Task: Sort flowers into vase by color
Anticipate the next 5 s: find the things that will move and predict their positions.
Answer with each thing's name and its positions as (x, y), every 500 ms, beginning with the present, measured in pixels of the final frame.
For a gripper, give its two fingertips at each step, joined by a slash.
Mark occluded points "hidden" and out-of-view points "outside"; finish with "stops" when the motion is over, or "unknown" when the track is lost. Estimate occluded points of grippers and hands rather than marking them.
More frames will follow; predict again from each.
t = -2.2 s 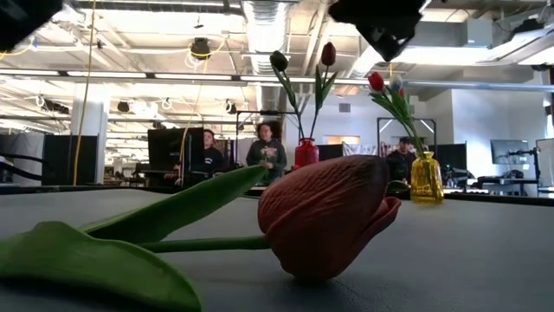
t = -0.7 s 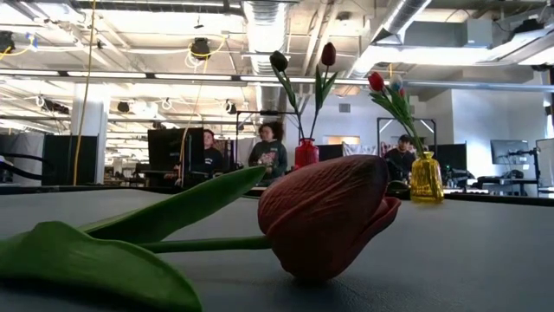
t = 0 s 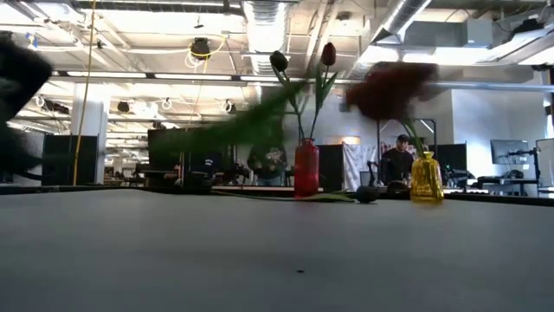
dark red tulip: (255, 121) (355, 7) hidden hidden hidden hidden hidden hidden hidden (332, 39) (329, 48)
robot's left gripper: (32, 155)/(32, 155) (244, 37)/(244, 37) outside outside outside outside outside (272, 18)/(279, 4) (237, 42)/(239, 27) (240, 15)/(240, 1) (244, 16)/(245, 3)
robot's right gripper: outside outside outside outside outside outside outside outside (323, 28)/(324, 29) (322, 46)/(322, 47) (318, 75)/(319, 75)

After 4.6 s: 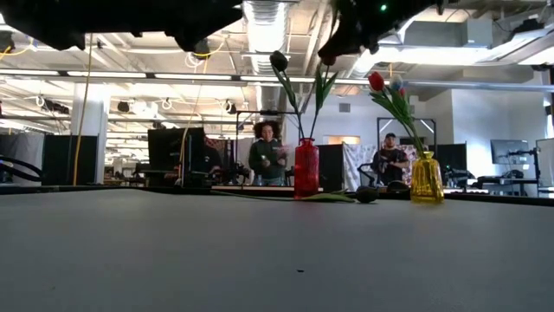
dark red tulip: (332, 39) (328, 50) (327, 51) (319, 66) (315, 83) (311, 101) (304, 103) stops
robot's left gripper: (241, 13)/outside (244, 16)/(245, 3) (244, 17)/(245, 4) (245, 15)/(244, 1) (245, 14)/(244, 1) (247, 11)/outside (249, 18)/(247, 4) (242, 95)/(245, 88) (238, 162)/(241, 162) (231, 196)/(231, 198) (214, 203)/(214, 203)
robot's right gripper: (320, 54)/(321, 55) (319, 76)/(320, 77) (320, 78)/(321, 79) (314, 95)/(315, 95) (314, 101)/(316, 101) (319, 104)/(326, 107) (345, 99)/(355, 103) (380, 95)/(384, 99) (394, 78)/(394, 95) (416, 65)/(405, 88) (435, 60)/(419, 84)

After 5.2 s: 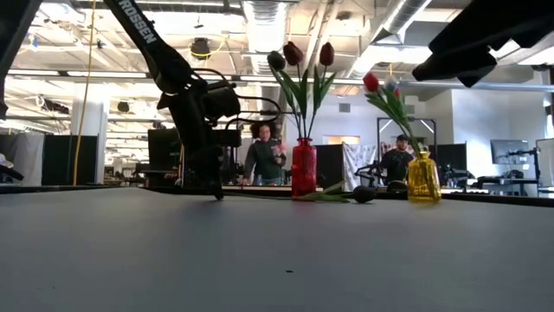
black tulip: (307, 196) (316, 151) (325, 107) (326, 49) (267, 22) (263, 15) (268, 17) (271, 20) (273, 24) (325, 30) (337, 43)
robot's left gripper: (218, 200)/(218, 200) (227, 164)/(227, 164) (221, 155)/(221, 155) (241, 115)/(241, 115) (250, 44)/(250, 44) (256, 34)/(256, 34) (256, 42)/(256, 42) (258, 46)/(258, 45) (259, 55)/(259, 53) (251, 97)/(255, 89) (249, 100)/(257, 92)
robot's right gripper: (432, 52)/(416, 78) (426, 36)/(414, 69) outside/(412, 27) outside/(395, 24) outside/(332, 7) outside outside outside outside (330, 1)/(330, 1) (339, 36)/(339, 36)

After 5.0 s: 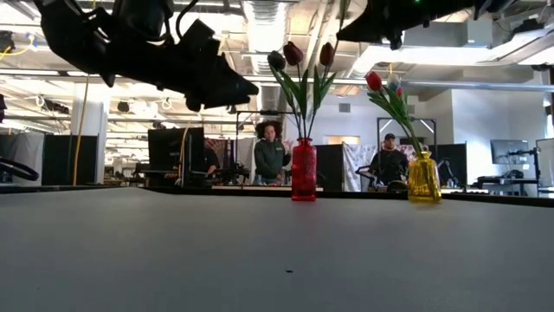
black tulip: (337, 43) (333, 48) (330, 53) (328, 59) (325, 65) (319, 76) (320, 89) (321, 92) (322, 98) stops
robot's left gripper: (249, 100)/(257, 92) (246, 106)/(255, 99) (247, 105)/(256, 99) (247, 105)/(256, 99) (247, 105)/(255, 99) (246, 106)/(255, 100) (247, 106)/(255, 99) (247, 105)/(256, 99) (247, 105)/(256, 99) (254, 98)/(261, 89) (249, 52)/(249, 31)
robot's right gripper: (339, 36)/(339, 36) (335, 50)/(335, 50) (329, 60)/(329, 60) (330, 61)/(330, 61) (323, 78)/(323, 78) (318, 88)/(318, 88) (317, 100)/(319, 100) (318, 105)/(320, 106) (323, 124)/(331, 125) (369, 125)/(377, 131) (400, 84)/(398, 95)

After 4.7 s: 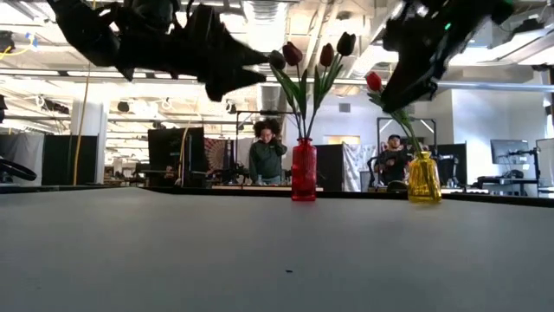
robot's left gripper: (264, 78)/(267, 62) (230, 46)/(227, 23) (194, 52)/(187, 30) (178, 60)/(170, 39) (176, 76)/(172, 58) (176, 80)/(170, 62) (175, 93)/(169, 76) (165, 132)/(159, 120) (173, 107)/(171, 87) (172, 110)/(171, 95) (158, 109)/(156, 99)
robot's right gripper: (380, 104)/(384, 115) (404, 73)/(398, 86) (414, 86)/(405, 97) (425, 98)/(419, 108) stops

